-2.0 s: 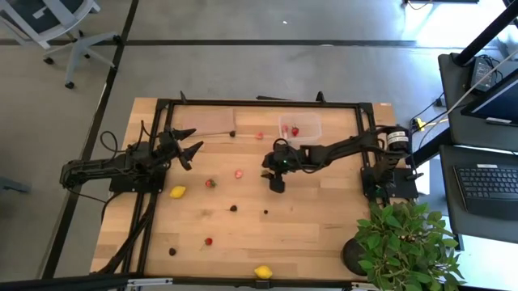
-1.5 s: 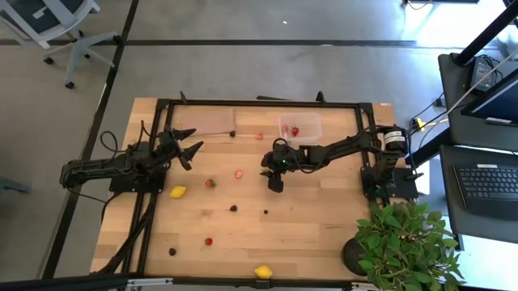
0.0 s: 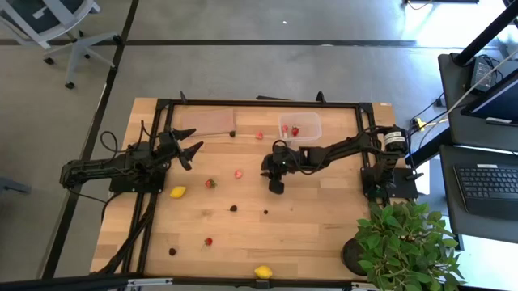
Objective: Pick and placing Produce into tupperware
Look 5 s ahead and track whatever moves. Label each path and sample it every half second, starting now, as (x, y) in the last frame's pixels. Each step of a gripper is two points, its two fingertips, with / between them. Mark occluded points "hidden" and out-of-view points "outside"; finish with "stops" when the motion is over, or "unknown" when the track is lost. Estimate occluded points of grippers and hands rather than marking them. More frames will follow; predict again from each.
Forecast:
robot's right gripper: (261, 175)/(261, 170) (260, 175)/(261, 170) (261, 173)/(261, 172) (261, 170)/(261, 170) (283, 125)/(283, 125) (288, 125)/(288, 125) (287, 128)/(290, 125) (276, 141)/(281, 130) (271, 158)/(276, 147) (275, 167)/(280, 157) (266, 170)/(272, 160)

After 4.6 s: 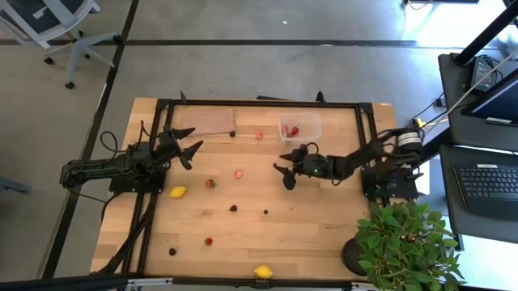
small dark blueberry: (274, 165) (274, 165) (274, 165) hidden hidden hidden hidden hidden hidden hidden (293, 134)
robot's right gripper: (274, 168)/(279, 158) (266, 168)/(272, 159) (272, 167)/(275, 163) (272, 166)/(274, 164) (281, 131)/(283, 130) (301, 123)/(303, 122) (303, 131)/(304, 131) (301, 131)/(305, 129) (294, 119)/(299, 115) (296, 124)/(300, 117) (295, 147)/(298, 140)

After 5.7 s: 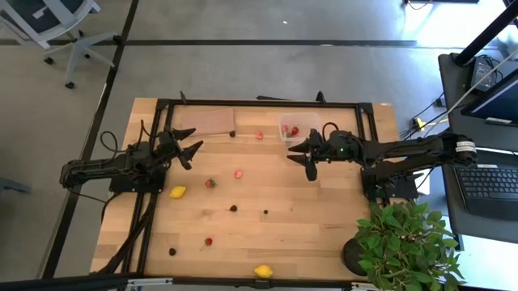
robot's left gripper: (197, 130)/(203, 141) (196, 128)/(202, 140) (195, 128)/(202, 139) (196, 128)/(202, 140) (194, 124)/(200, 134) (219, 120)/(226, 130) (250, 116)/(253, 129) (259, 125)/(263, 135) (256, 127)/(264, 137) (254, 131)/(263, 138) (256, 134)/(265, 141)

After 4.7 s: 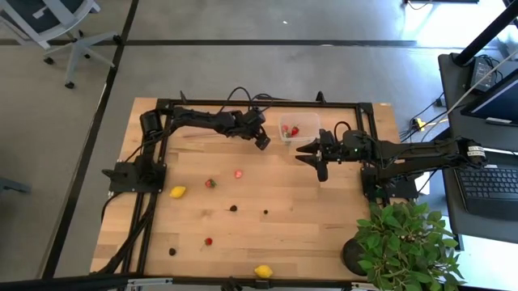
pink strawberry: hidden hidden hidden hidden (274, 130) (280, 142) (282, 146) (283, 146) (284, 146) (285, 145) (288, 141)
robot's left gripper: (256, 131)/(265, 138) (257, 134)/(265, 141) (257, 136)/(262, 140) (261, 136)/(264, 138) (276, 129)/(276, 134) (283, 142)/(283, 148) (286, 144)/(286, 150) (286, 144)/(287, 149) (286, 143)/(287, 149) (286, 142)/(287, 150) (280, 136)/(284, 151)
robot's right gripper: (295, 157)/(296, 150) (295, 157)/(296, 150) (295, 157)/(296, 150) (295, 157)/(296, 151) (296, 148)/(297, 146) (293, 151)/(293, 148) (292, 153)/(292, 149) (286, 148)/(286, 145) (281, 148)/(281, 145) (281, 147)/(281, 145) (284, 141)/(285, 140)

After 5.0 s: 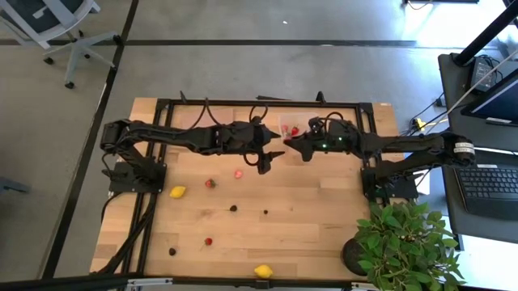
pink strawberry: (288, 141) (299, 128) hidden hidden (290, 130) stops
robot's left gripper: (280, 136)/(284, 151) (260, 134)/(267, 146) (256, 136)/(264, 148) (254, 137)/(262, 149) (237, 128)/(246, 140) (227, 116)/(237, 126) (232, 124)/(238, 135) (232, 131)/(236, 141) (232, 135)/(236, 143) stops
robot's right gripper: (284, 141)/(285, 140) (296, 129)/(299, 128) (296, 126)/(299, 124) (292, 129)/(298, 126) (290, 124)/(299, 119) (299, 113)/(307, 107) (298, 115)/(307, 109) (297, 113)/(306, 109) stops

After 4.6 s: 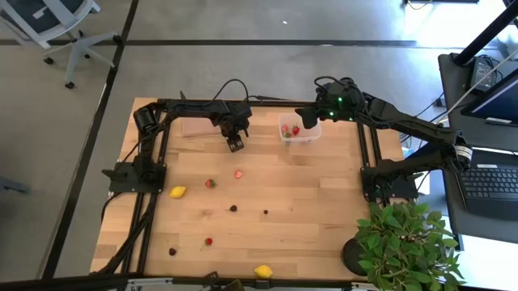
robot's left gripper: (233, 138)/(235, 143) (233, 138)/(235, 143) (238, 136)/(240, 139) (257, 122)/(258, 127) (277, 115)/(278, 121) stops
robot's right gripper: (296, 110)/(304, 106) (296, 110)/(304, 106) (293, 119)/(300, 115) (291, 123)/(298, 119) (287, 119)/(293, 115) (281, 118)/(285, 113) (275, 120)/(279, 115) (275, 118)/(278, 114) stops

